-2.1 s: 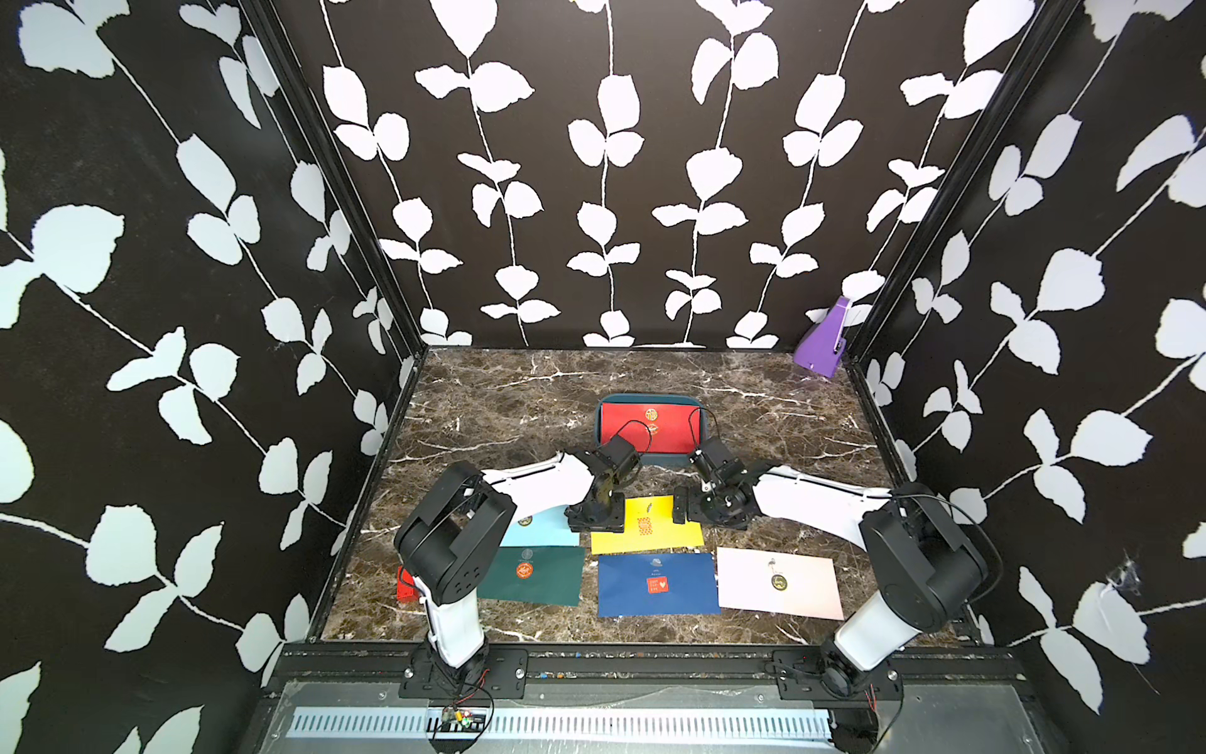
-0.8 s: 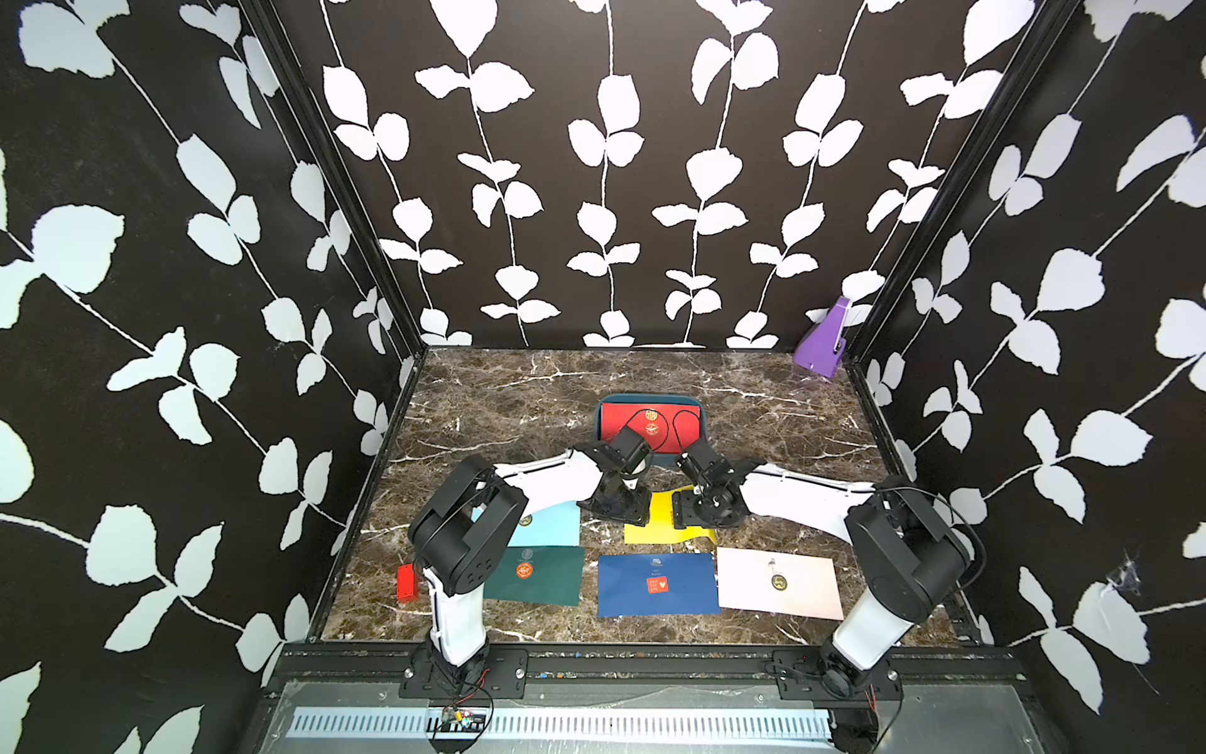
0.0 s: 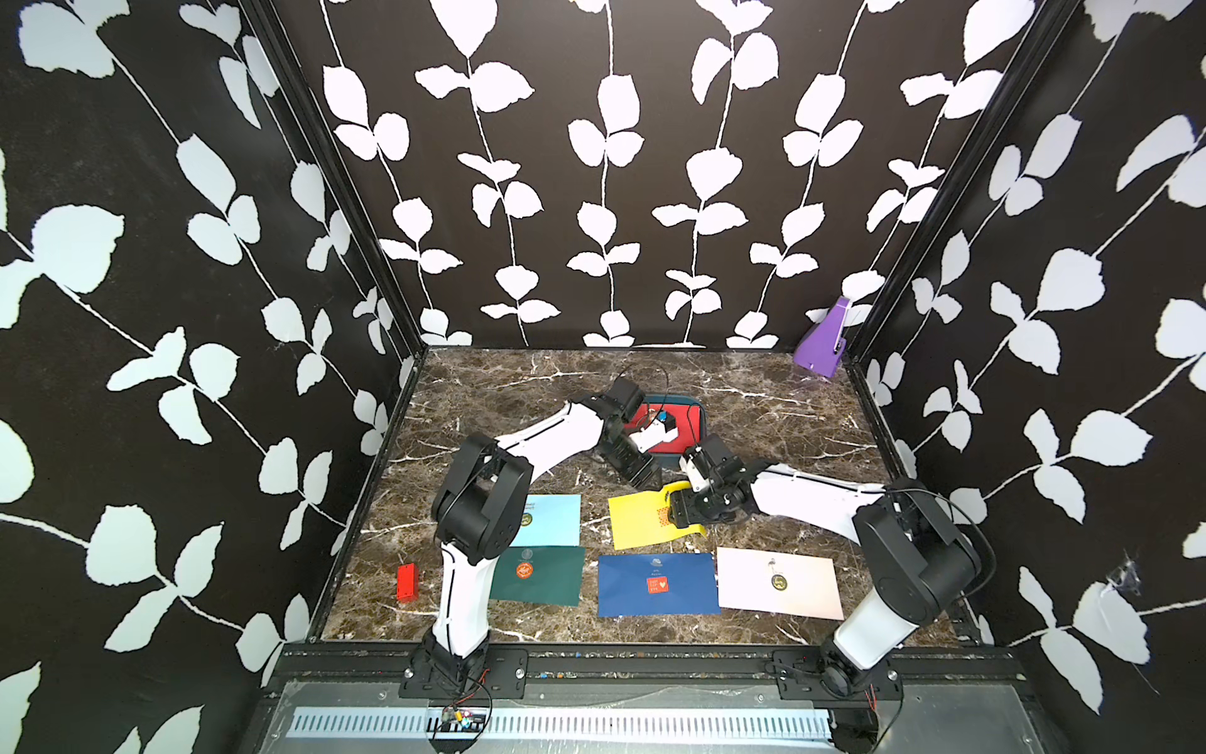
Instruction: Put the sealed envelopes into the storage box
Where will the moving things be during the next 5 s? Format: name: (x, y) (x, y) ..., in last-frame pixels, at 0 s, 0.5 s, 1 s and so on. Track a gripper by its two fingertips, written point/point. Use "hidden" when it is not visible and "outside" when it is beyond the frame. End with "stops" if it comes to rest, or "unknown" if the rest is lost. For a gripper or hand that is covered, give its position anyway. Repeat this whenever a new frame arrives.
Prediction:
yellow envelope: (656, 516) (643, 528) (626, 543) (626, 543) (626, 543) (626, 543) (626, 543) (626, 543) (631, 539) (646, 531) (658, 524)
robot's left gripper: (645, 475)/(659, 488) (653, 484)/(664, 497) (653, 497)/(655, 500) (642, 476)/(652, 484) (580, 479)/(602, 485) (555, 549)/(580, 545) (577, 537)/(602, 534) (543, 506)/(569, 501) (532, 501)/(558, 495) (539, 489)/(566, 484) (574, 507)/(601, 505)
robot's right gripper: (669, 519)/(699, 515) (667, 518)/(695, 514) (665, 517)/(693, 513) (665, 510)/(704, 505) (686, 488)/(728, 488) (647, 529)/(688, 525) (651, 528)/(693, 525) (620, 534)/(659, 522) (625, 537)/(664, 527) (645, 523)/(683, 519) (657, 515)/(701, 514)

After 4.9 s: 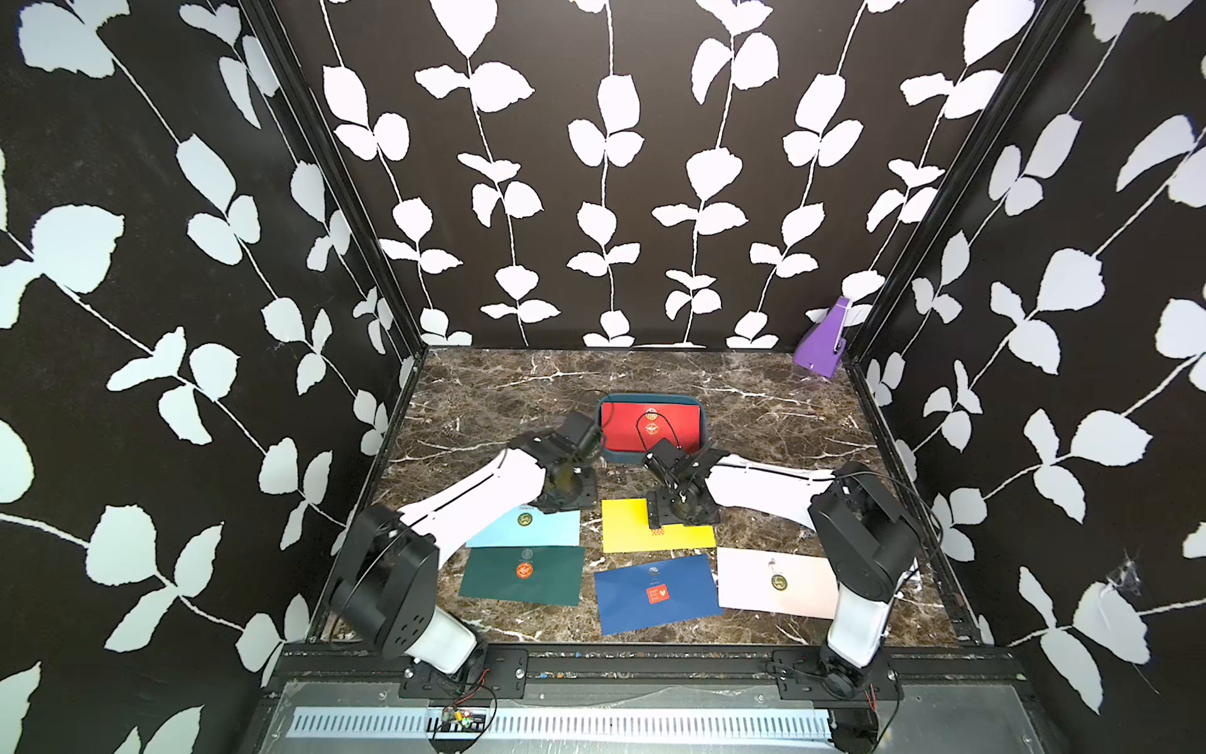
robot's left gripper: (564, 503)/(590, 500) (594, 511)/(618, 508) (606, 518)/(630, 515) (611, 518)/(634, 515) (617, 516)/(640, 513) (601, 505)/(624, 504) (646, 474)/(663, 482) (655, 478)/(668, 487) (657, 486)/(666, 493) stops
robot's right gripper: (658, 518)/(699, 516) (683, 512)/(727, 516) (680, 518)/(723, 524) (670, 515)/(712, 521) (642, 503)/(677, 506) (655, 504)/(681, 506) (655, 508)/(682, 507) (655, 510)/(680, 508) (655, 512)/(680, 510) (656, 513)/(680, 511) (663, 510)/(698, 507)

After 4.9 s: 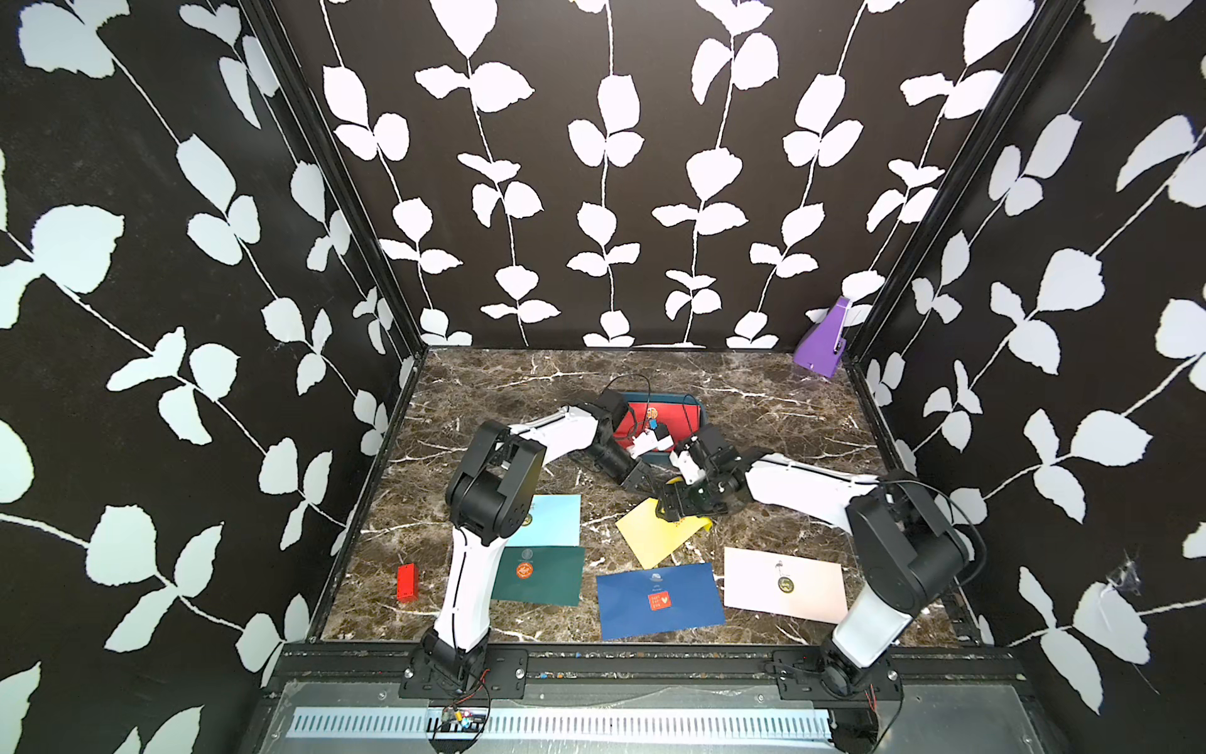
yellow envelope: (661, 524) (657, 496) (645, 458) (631, 415) (633, 419) (637, 424) (633, 434) (633, 438) stops
teal storage box: (650, 430) (650, 430) (650, 430) (650, 430) (646, 437) (641, 449) (638, 454) (637, 460) (637, 458) (636, 451) (640, 444)
red envelope: (650, 428) (650, 428) (650, 428) (650, 428) (646, 436) (641, 447) (638, 452) (637, 458) (637, 458) hidden hidden
robot's left gripper: (658, 496)/(658, 496) (659, 479)/(659, 479) (644, 449)/(644, 450) (624, 402)/(624, 402) (620, 403)/(621, 403) (631, 411)/(631, 411) (630, 422)/(630, 422) (634, 418)/(634, 419) (629, 427)/(629, 427) (628, 403)/(636, 419) (555, 416)/(579, 428)
robot's right gripper: (659, 513)/(693, 510) (697, 477)/(737, 478) (720, 457)/(742, 463) (702, 436)/(719, 442) (701, 436)/(707, 438) (696, 445)/(699, 445) (696, 450)/(699, 450) (693, 454)/(695, 454) (692, 454)/(694, 454) (693, 452)/(696, 453) (685, 441)/(715, 449)

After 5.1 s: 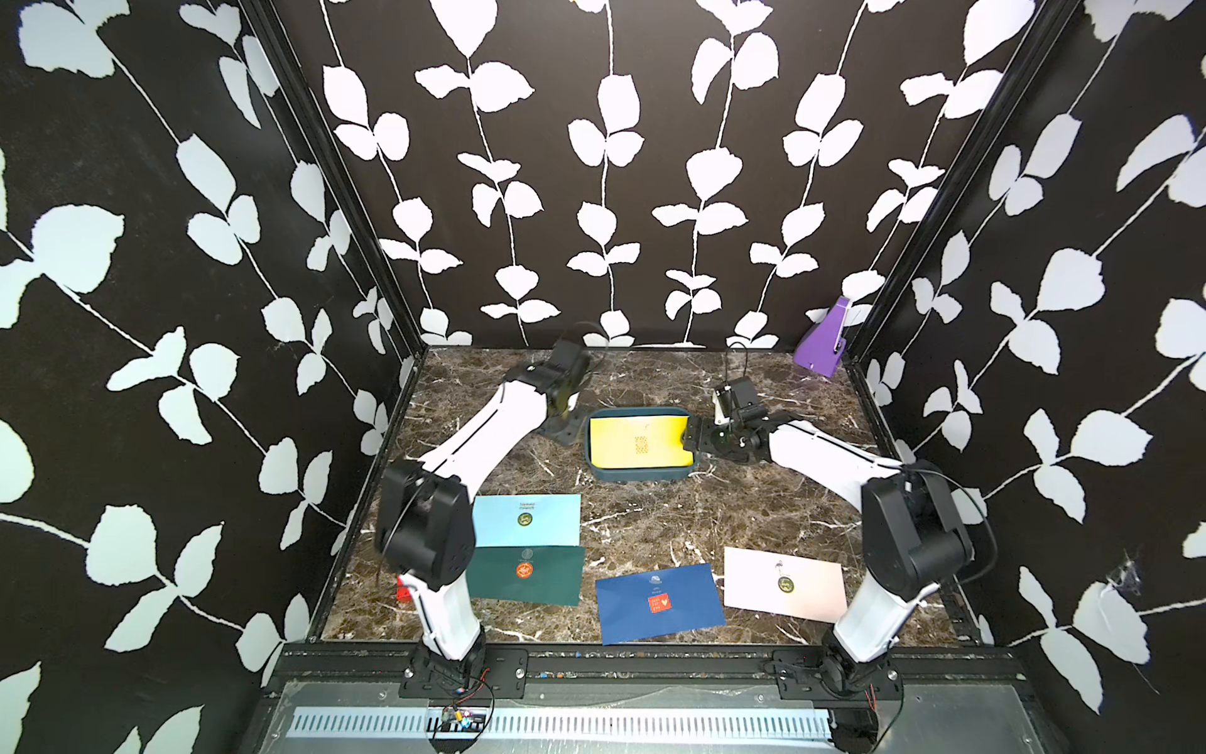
light blue envelope: (524, 520) (524, 520) (539, 516) (566, 511) (589, 508) (592, 511) (599, 516) (622, 528) stops
robot's left gripper: (542, 426)/(568, 436) (511, 507)/(539, 509) (531, 520)/(559, 519) (570, 511)/(596, 510) (590, 509)/(618, 509) (567, 496)/(595, 498) (577, 514)/(603, 517) (595, 524)/(623, 524) (572, 508)/(602, 507) (570, 525)/(599, 525) (576, 526)/(604, 525)
robot's right gripper: (683, 438)/(719, 447) (697, 450)/(738, 458) (687, 470)/(729, 475) (686, 483)/(728, 488) (674, 492)/(715, 497) (648, 506)/(689, 514) (642, 508)/(683, 519) (648, 509)/(690, 521) (649, 513)/(691, 526) (640, 514)/(681, 529) (637, 515)/(679, 529)

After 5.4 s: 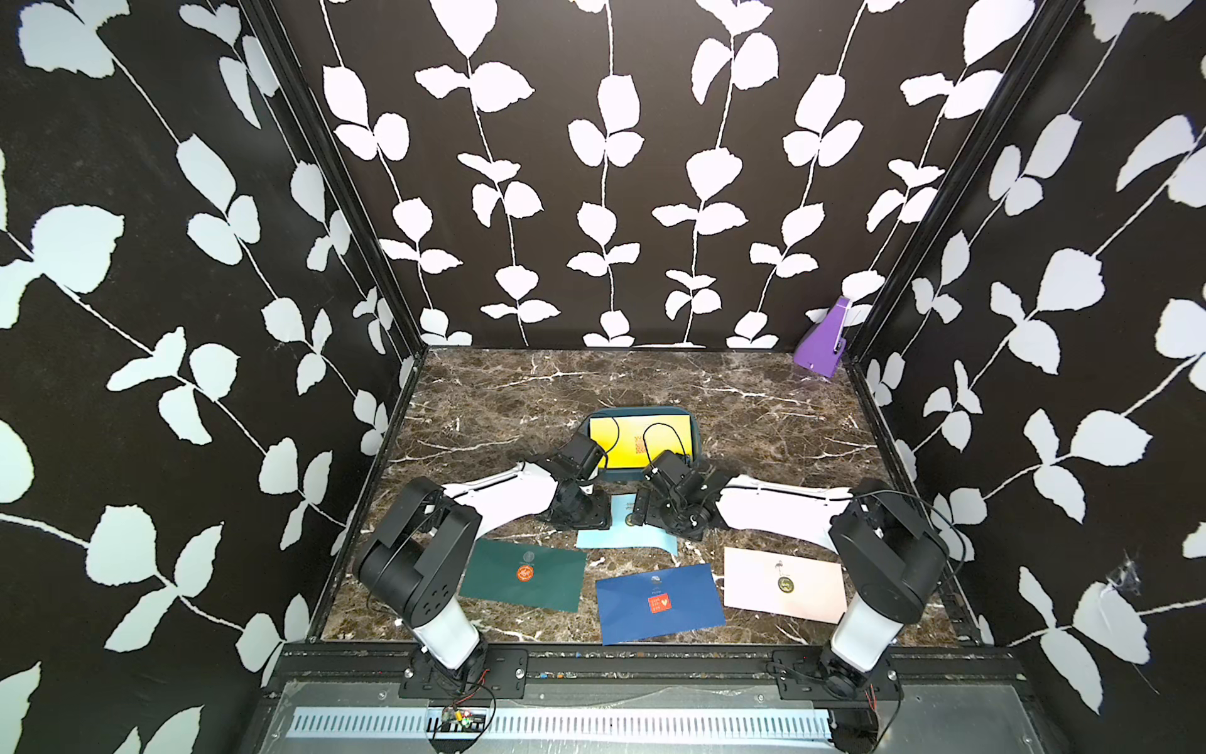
light blue envelope: (627, 524) (631, 526) (633, 524) (636, 531) (637, 534) (637, 535) (640, 533) (645, 519) (641, 496) (633, 469) (622, 440)
robot's left gripper: (583, 525)/(610, 524) (588, 523)/(615, 522) (634, 480)/(653, 489) (637, 488)/(653, 501) (635, 498)/(649, 509) (638, 504)/(650, 513) (643, 507)/(643, 507) (647, 491)/(647, 491) (648, 470)/(648, 470) (629, 442)/(629, 442) (620, 413)/(621, 413)
robot's right gripper: (634, 516)/(675, 528) (643, 521)/(671, 527) (648, 517)/(672, 521) (650, 522)/(673, 522) (651, 524)/(672, 523) (649, 524)/(669, 522) (651, 522)/(672, 520) (669, 497)/(704, 497) (705, 467)/(728, 473) (694, 441)/(706, 445) (694, 450)/(698, 451)

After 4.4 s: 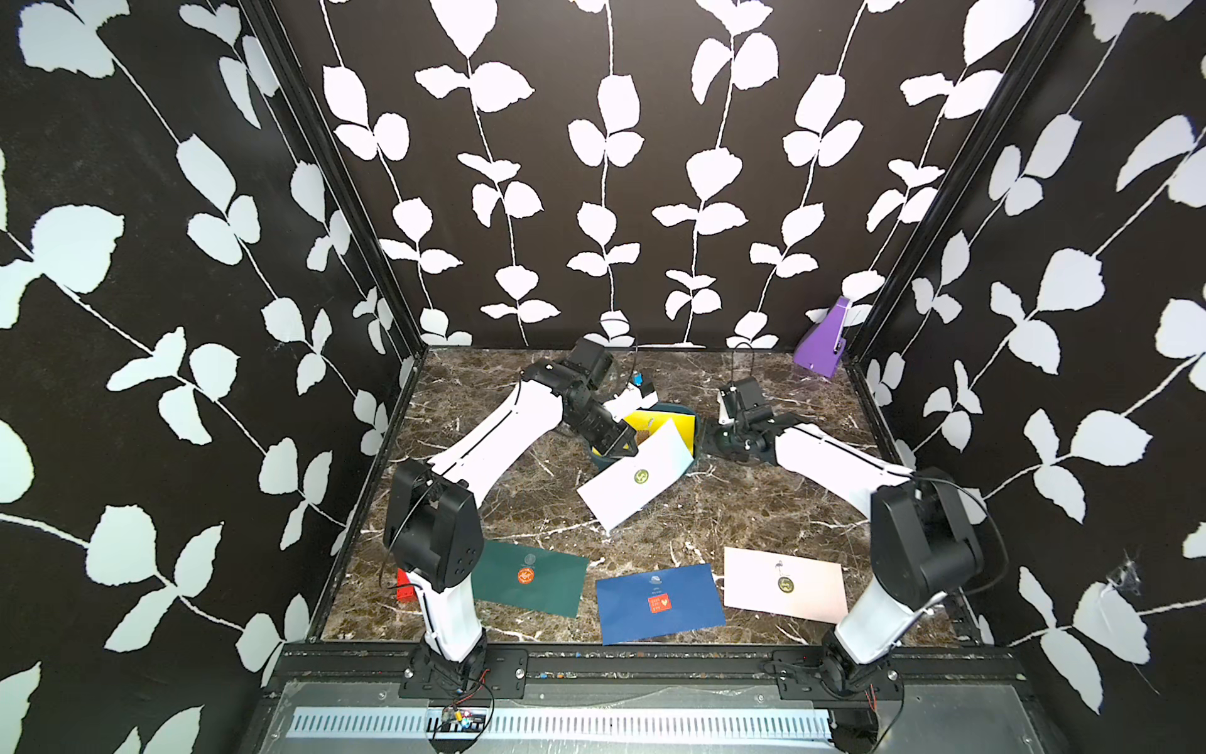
yellow envelope: (644, 435) (642, 441) (627, 469) (627, 471) hidden hidden hidden hidden hidden hidden hidden
light blue envelope: (637, 477) (621, 442) (626, 430) (622, 458) (624, 466) (629, 451) (629, 451) (629, 451) (629, 451) (637, 443) (637, 443)
dark green envelope: (524, 577) (524, 577) (524, 577) (524, 577) (524, 577) (524, 577) (524, 577) (524, 577) (550, 556) (565, 524) (565, 524)
teal storage box: (644, 437) (642, 443) (627, 469) (627, 473) (626, 467) (629, 452) (629, 452) (629, 452) (629, 452) (637, 445) (637, 445)
robot's left gripper: (633, 451)/(633, 452) (619, 419)/(619, 419) (628, 410)/(629, 411) (626, 435)/(626, 435) (629, 441)/(630, 443) (600, 396)/(618, 411) (526, 521)/(553, 525) (533, 571)/(559, 569) (561, 551)/(585, 548) (574, 519)/(597, 514) (539, 501)/(566, 497)
robot's right gripper: (696, 440)/(709, 445) (695, 449)/(700, 450) (684, 464)/(687, 465) (681, 468)/(684, 468) (681, 461)/(684, 461) (684, 451)/(692, 453) (690, 441)/(730, 451) (704, 467)/(745, 476) (670, 494)/(713, 497) (632, 520)/(674, 521) (609, 518)/(651, 523)

